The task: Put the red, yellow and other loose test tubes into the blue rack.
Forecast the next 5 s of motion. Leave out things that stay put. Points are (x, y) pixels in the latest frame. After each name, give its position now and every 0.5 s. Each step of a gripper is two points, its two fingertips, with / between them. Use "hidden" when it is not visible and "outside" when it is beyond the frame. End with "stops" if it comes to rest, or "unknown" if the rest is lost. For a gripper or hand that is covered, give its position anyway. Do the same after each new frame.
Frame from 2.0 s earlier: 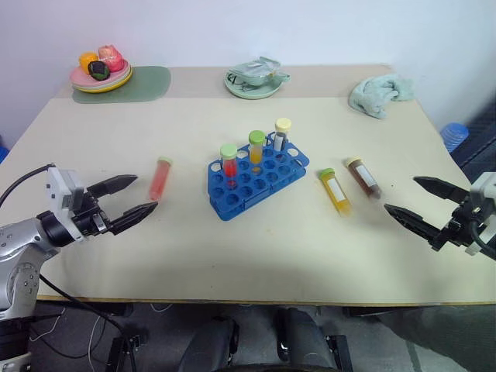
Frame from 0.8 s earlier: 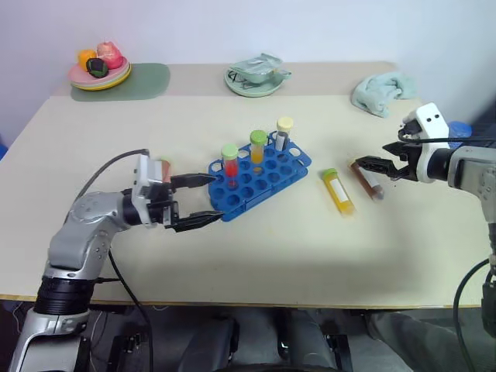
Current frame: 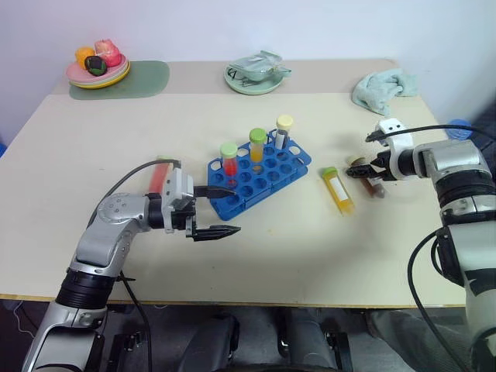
brown test tube with cream cap: (366, 178) (364, 172) (342, 158) (312, 142) (290, 132) (293, 136) (295, 140) (292, 151) stops
yellow test tube with green cap: (338, 191) (332, 188) hidden hidden hidden hidden hidden hidden (329, 188) stops
left gripper: (236, 193)/(241, 229) (234, 196)/(239, 230) (226, 189)/(235, 222) (216, 179)/(229, 211) (207, 172)/(223, 202) (205, 174)/(222, 204) (207, 174)/(226, 202) (210, 167)/(230, 195) (228, 172)/(244, 202) (229, 177)/(244, 207) (226, 183)/(243, 212)
right gripper: (346, 172)/(370, 163) (350, 170)/(363, 163) (329, 154)/(343, 148) (302, 133)/(318, 129) (280, 119)/(300, 117) (284, 124)/(303, 123) (288, 127)/(305, 128) (280, 135)/(315, 121) (312, 154)/(343, 137) (306, 171)/(329, 163) (313, 184)/(330, 174)

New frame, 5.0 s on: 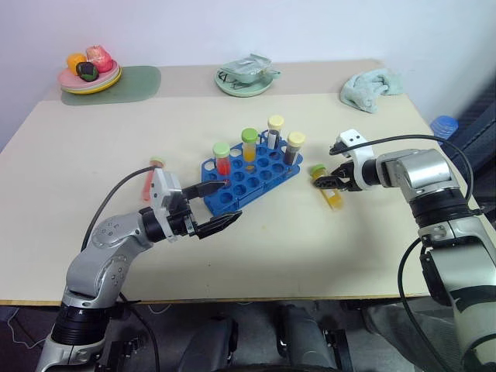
yellow test tube with green cap: (327, 187) (312, 197) (279, 155) (259, 131) (261, 138) (263, 146) (264, 153) (262, 165) (264, 166) (267, 165) (270, 165)
left gripper: (226, 183)/(243, 212) (223, 181)/(240, 210) (210, 176)/(229, 202) (201, 171)/(221, 196) (199, 169)/(220, 194) (197, 168)/(218, 191) (196, 166)/(217, 190) (198, 167)/(218, 191) (168, 139)/(194, 149) (151, 139)/(154, 146) (148, 151)/(160, 163)
right gripper: (313, 184)/(330, 174) (297, 198)/(308, 185) (264, 148)/(282, 141) (246, 119)/(267, 116) (249, 128)/(269, 125) (252, 136)/(271, 133) (252, 144)/(272, 139) (247, 152)/(273, 138) (258, 136)/(291, 112) (292, 173)/(306, 131) (295, 163)/(307, 122)

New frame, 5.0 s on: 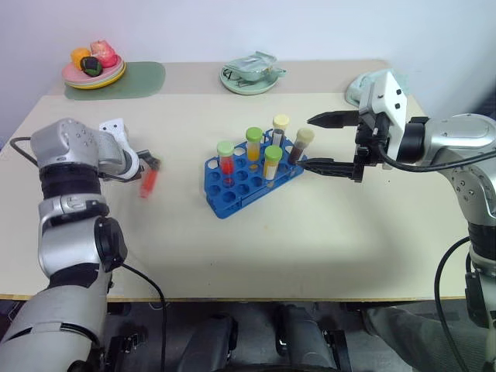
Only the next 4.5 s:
red test tube with pale green cap: (150, 177) (138, 179) (161, 173) (210, 158) (239, 156) (249, 164) (250, 168) (249, 172) (243, 175) (244, 183)
left gripper: (148, 151)/(160, 163) (143, 163)/(150, 168) (163, 163)/(171, 168) (208, 148)/(220, 155) (237, 148)/(248, 156) (248, 156)/(257, 165) (248, 160)/(257, 169) (248, 164)/(258, 177) (240, 167)/(257, 186) (215, 173)/(233, 196)
right gripper: (295, 163)/(307, 122) (296, 170)/(307, 129) (301, 183)/(317, 146) (310, 200)/(333, 169) (318, 210)/(346, 182) (322, 207)/(353, 179) (322, 205)/(354, 177) (322, 204)/(354, 176) (323, 205)/(354, 177) (323, 212)/(353, 185)

